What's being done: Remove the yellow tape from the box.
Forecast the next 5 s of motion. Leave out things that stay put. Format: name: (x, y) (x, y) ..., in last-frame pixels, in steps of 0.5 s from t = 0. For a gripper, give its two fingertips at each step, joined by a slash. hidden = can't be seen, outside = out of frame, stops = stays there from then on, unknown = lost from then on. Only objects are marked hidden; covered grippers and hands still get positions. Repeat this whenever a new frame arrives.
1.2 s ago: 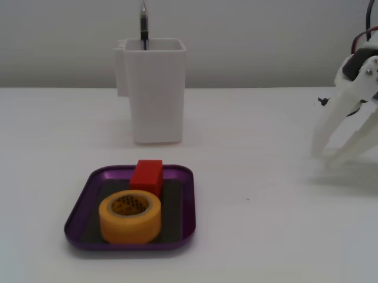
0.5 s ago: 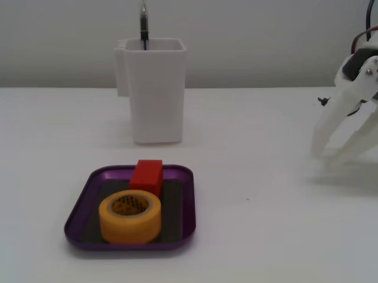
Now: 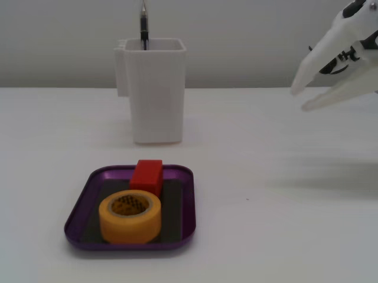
yellow tape roll: (130, 216) (130, 216) (130, 216) (130, 216) (130, 216) (128, 192) (126, 167) (185, 136) (238, 119) (268, 161) (271, 169)
white robot gripper: (294, 93)/(304, 108) (259, 127)/(281, 134) (225, 161)/(258, 160) (183, 182)/(220, 180) (138, 199)/(178, 198) (138, 183)/(168, 188) (138, 166)/(159, 179) (193, 134)/(213, 148) (243, 116)/(263, 130) (270, 158)/(294, 168) (270, 130)/(302, 139)

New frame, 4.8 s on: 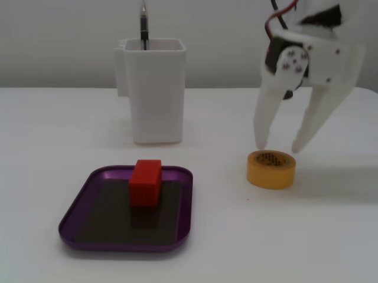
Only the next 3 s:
white robot gripper: (261, 147)/(295, 151) (283, 104)/(311, 122) (289, 117)/(316, 139) (306, 147)/(315, 157) (302, 146)/(315, 157) stops

